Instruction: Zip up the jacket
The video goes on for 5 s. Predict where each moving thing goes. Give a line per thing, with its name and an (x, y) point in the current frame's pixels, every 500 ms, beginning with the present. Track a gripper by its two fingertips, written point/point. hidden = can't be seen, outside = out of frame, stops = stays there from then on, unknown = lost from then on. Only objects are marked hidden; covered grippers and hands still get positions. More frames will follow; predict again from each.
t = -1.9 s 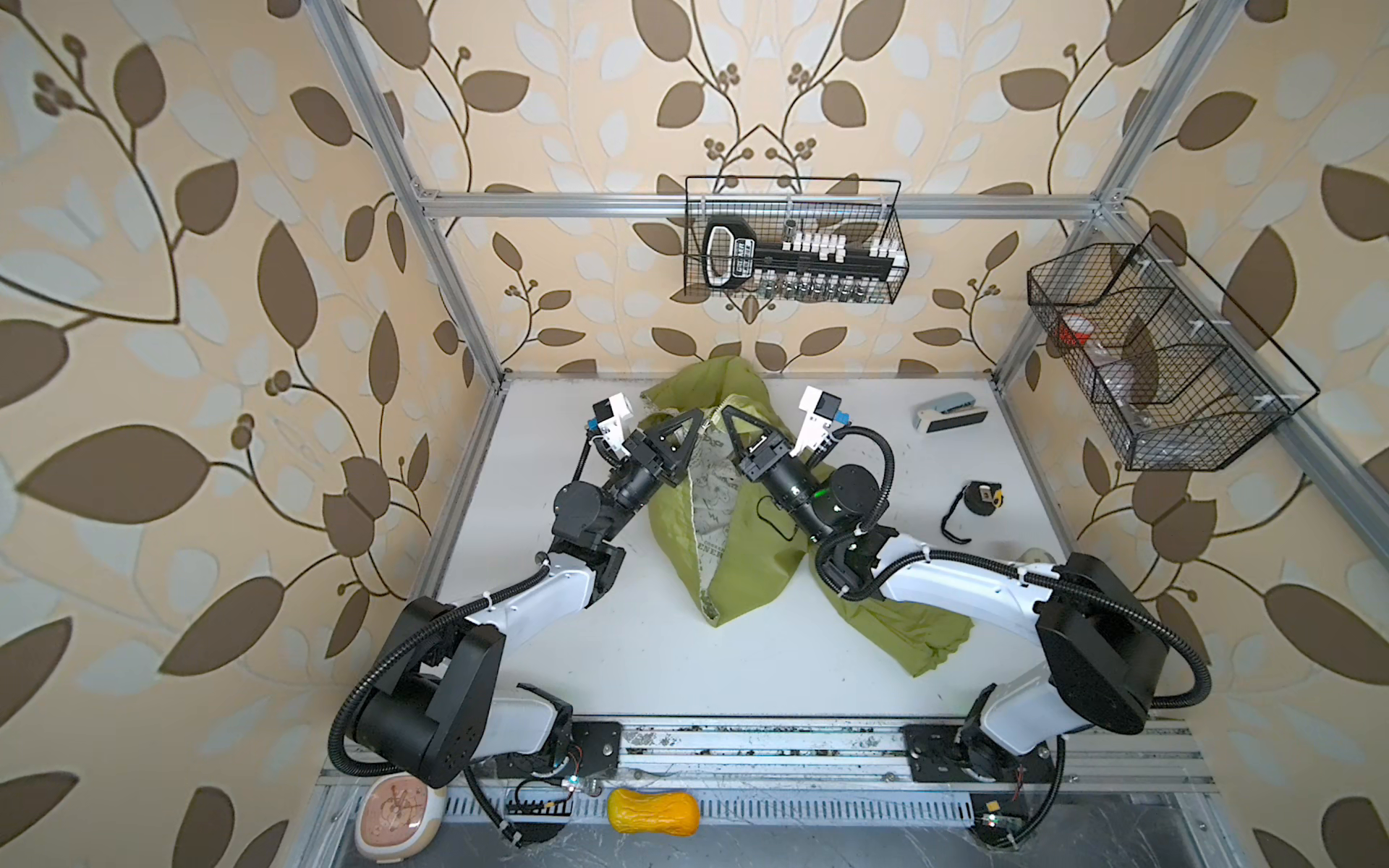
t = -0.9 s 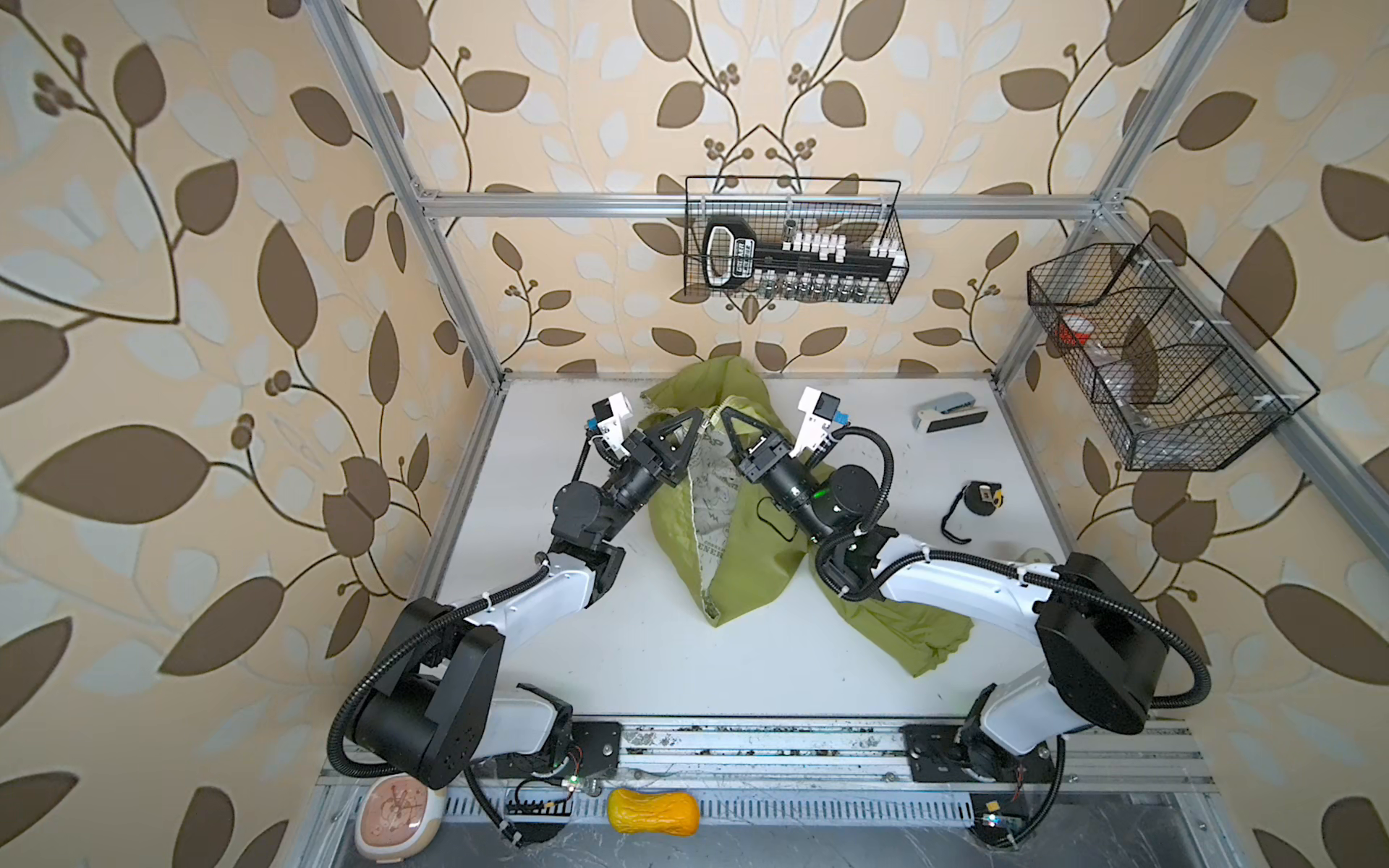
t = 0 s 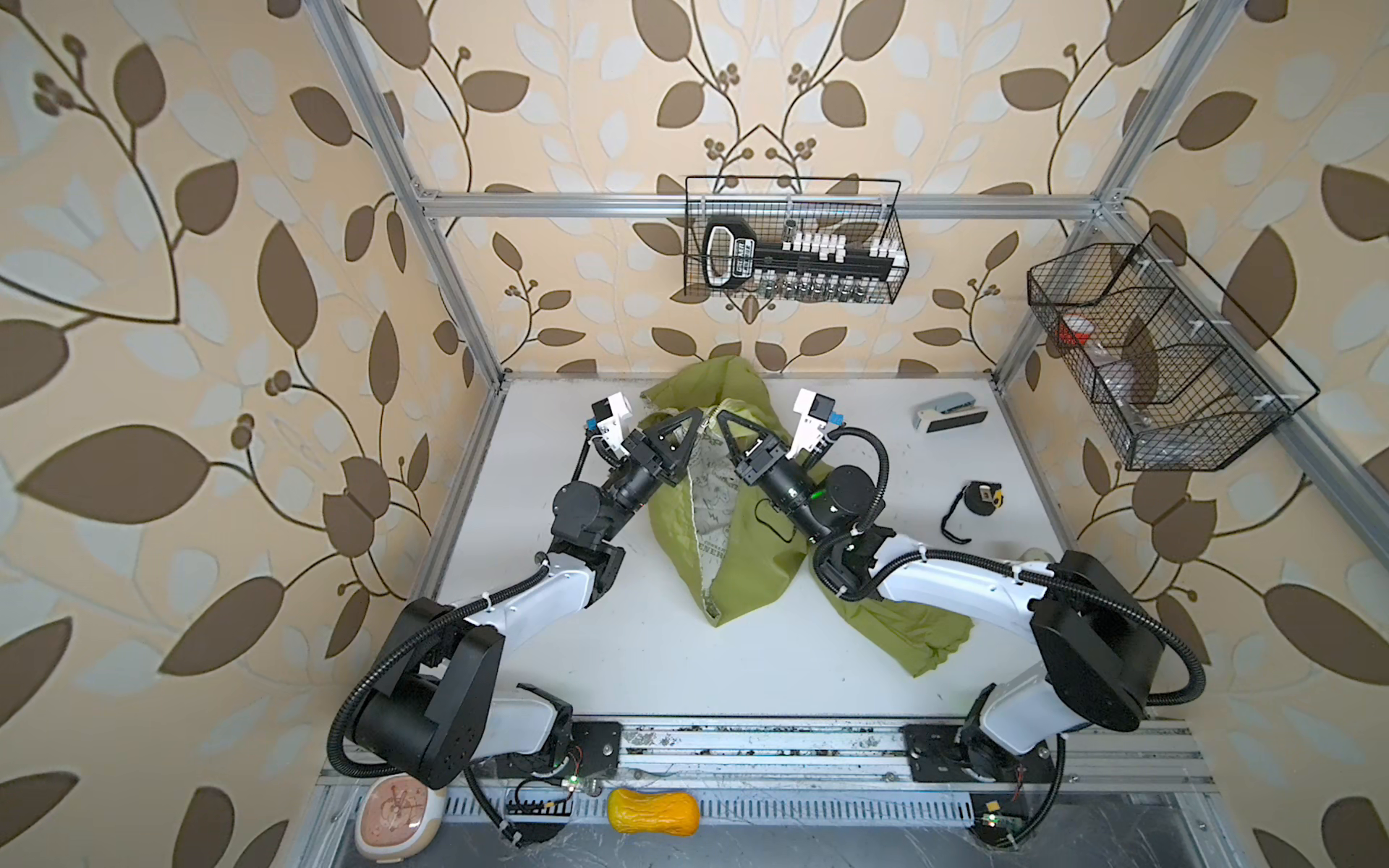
right gripper: (718, 414)/(723, 410) (716, 417)/(721, 412) (716, 421)/(721, 417) (715, 421)/(719, 417) (714, 421)/(718, 417) (714, 421)/(718, 417) (710, 423)/(714, 419) (716, 432)/(721, 425) (716, 434)/(721, 429) stops

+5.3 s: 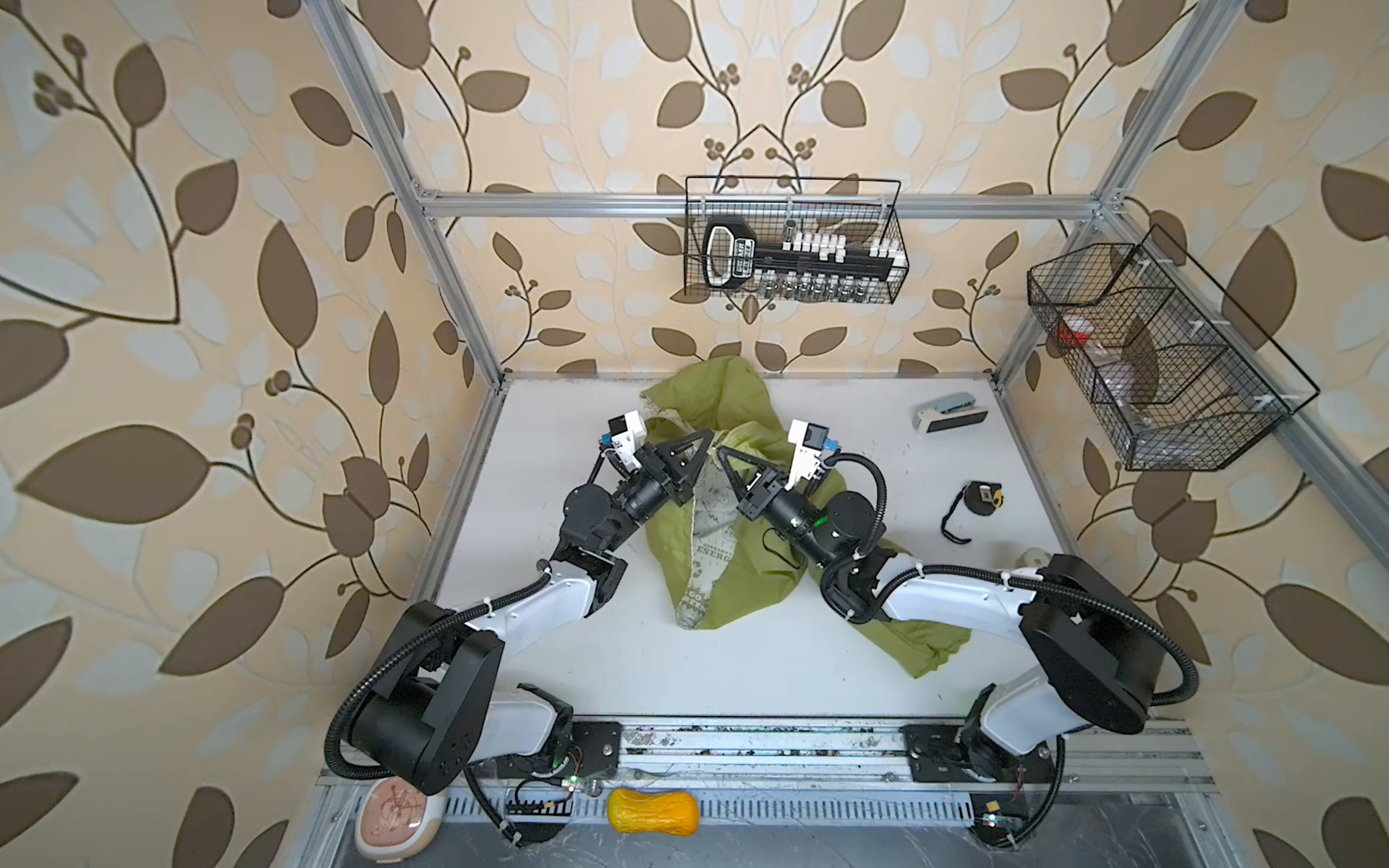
green zip jacket: (773, 519) (770, 519) (770, 519) (770, 519) (770, 519) (769, 519) (767, 519) (761, 515) (748, 505) (736, 495) (732, 493)
left gripper: (710, 430)/(714, 434) (701, 436)/(705, 441) (701, 434)/(705, 438) (697, 432)/(701, 436) (697, 438)/(701, 443) (693, 473)/(697, 479) (688, 508)/(693, 514) (682, 529)/(686, 536) (672, 528)/(675, 534) (666, 511)/(670, 518) (665, 512)/(669, 519)
right gripper: (716, 451)/(721, 445) (708, 458)/(712, 451) (705, 467)/(710, 460) (697, 493)/(701, 484) (727, 569)/(729, 560) (750, 558)/(753, 549) (774, 547)/(776, 538) (787, 533)/(790, 524) (785, 513)/(788, 504) (786, 482)/(791, 474) (753, 489)/(755, 480)

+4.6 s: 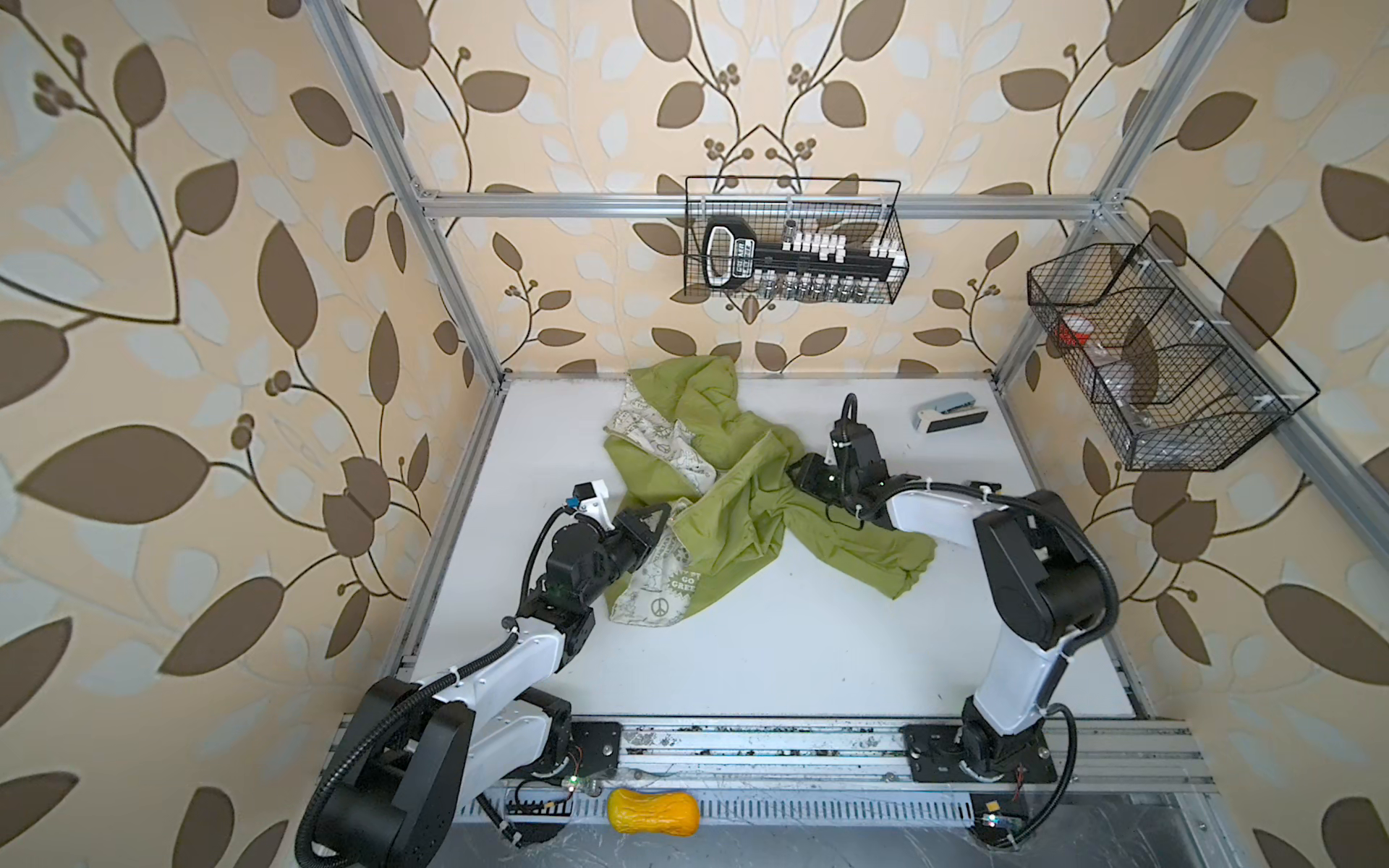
green zip jacket: (734, 493) (732, 493) (731, 495) (729, 497) (727, 497) (725, 499) (725, 499) (725, 499) (745, 499) (782, 503) (837, 514)
left gripper: (666, 503)/(671, 510) (665, 514)/(669, 521) (658, 536)/(662, 542) (655, 560)/(658, 566) (655, 566)/(658, 573) (648, 575)/(650, 582) (645, 584)/(647, 591) (645, 588)/(647, 594) (647, 584)/(649, 591) (666, 573)/(668, 579) (708, 551)/(710, 558)
right gripper: (788, 473)/(792, 464) (744, 493)/(746, 485) (677, 503)/(677, 495) (699, 545)/(699, 536) (703, 558)/(703, 549) (694, 567)/(694, 558) (689, 524)/(689, 515) (678, 500)/(674, 483) (707, 491)/(705, 477) (754, 485)/(754, 476) (809, 483)/(809, 474)

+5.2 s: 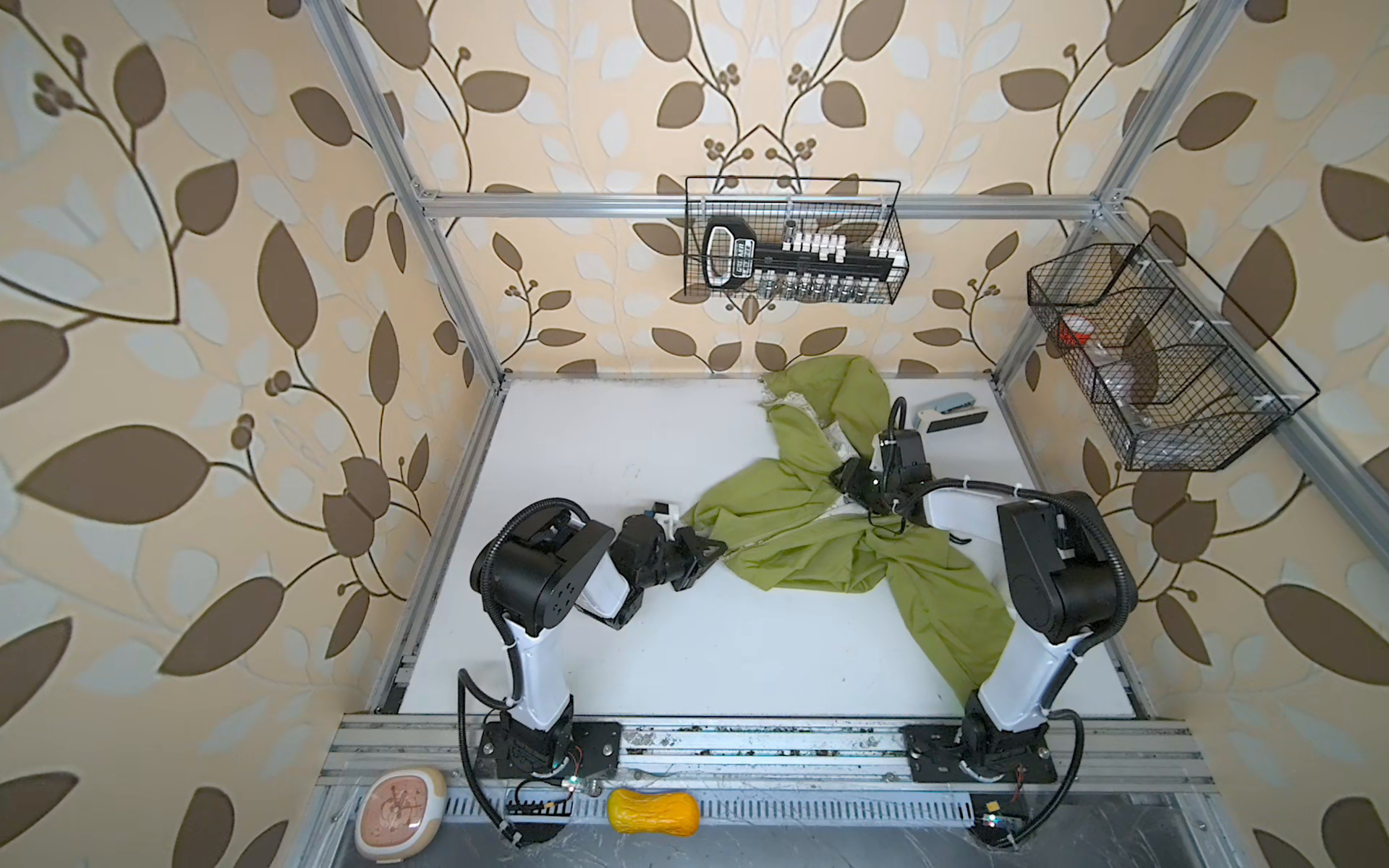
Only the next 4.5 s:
right gripper: (831, 482)/(831, 473) (810, 480)/(807, 467) (823, 527)/(820, 506) (771, 557)/(767, 537) (729, 582)/(724, 564) (725, 587)/(722, 572) (723, 590)/(721, 577) (723, 588)/(721, 577) (726, 576)/(724, 566) (738, 540)/(736, 532)

